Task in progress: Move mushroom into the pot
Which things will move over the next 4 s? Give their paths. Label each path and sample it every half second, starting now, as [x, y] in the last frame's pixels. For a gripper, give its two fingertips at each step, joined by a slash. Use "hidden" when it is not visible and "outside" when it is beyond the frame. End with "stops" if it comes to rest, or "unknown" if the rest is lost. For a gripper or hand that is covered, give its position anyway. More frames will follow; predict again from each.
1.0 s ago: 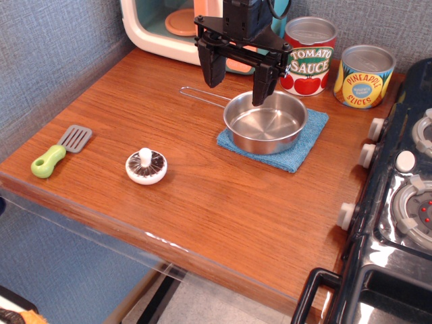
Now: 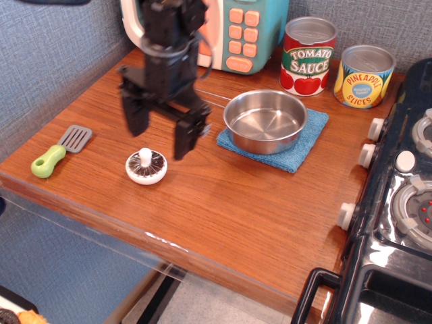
white toy mushroom: [146, 167] [146, 167] [143, 165] [145, 157] [166, 136] [222, 113] [263, 115] [260, 119] [257, 123]
black robot gripper: [137, 134]/[180, 159] [122, 152]/[162, 175] [125, 161]/[157, 179] [133, 154]/[150, 162] [155, 134]/[171, 141] [210, 110]/[227, 117] [251, 111]/[268, 119] [237, 92]/[268, 105] [222, 74]/[267, 90]

